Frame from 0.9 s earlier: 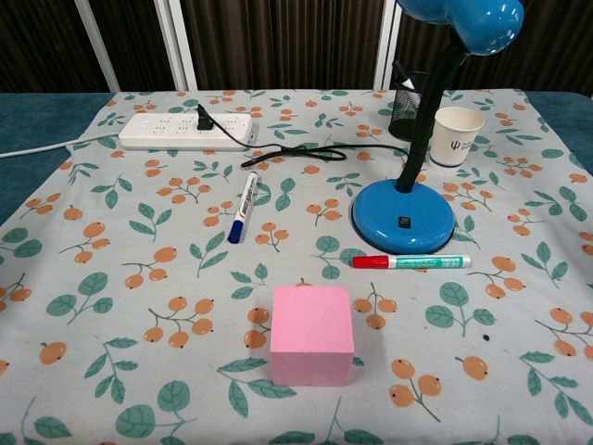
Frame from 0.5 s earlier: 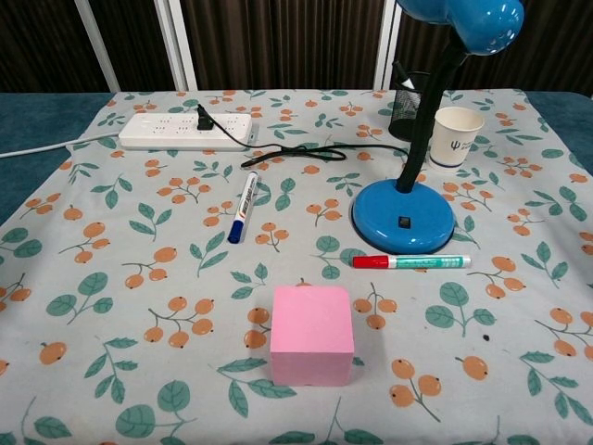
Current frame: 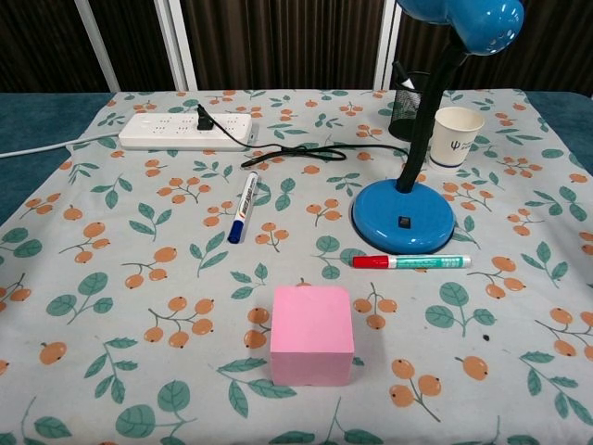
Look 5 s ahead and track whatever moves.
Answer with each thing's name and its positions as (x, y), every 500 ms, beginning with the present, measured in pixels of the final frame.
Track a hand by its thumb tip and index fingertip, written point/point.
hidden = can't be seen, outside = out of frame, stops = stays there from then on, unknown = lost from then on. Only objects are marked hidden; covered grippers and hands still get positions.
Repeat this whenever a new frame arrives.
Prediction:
robot hand: outside outside (573, 243)/(531, 174) (488, 258)/(437, 196) (461, 263)/(415, 206) (444, 270)/(401, 220) (444, 272)/(401, 223) (448, 272)/(402, 223) (493, 234)/(452, 167) outside outside

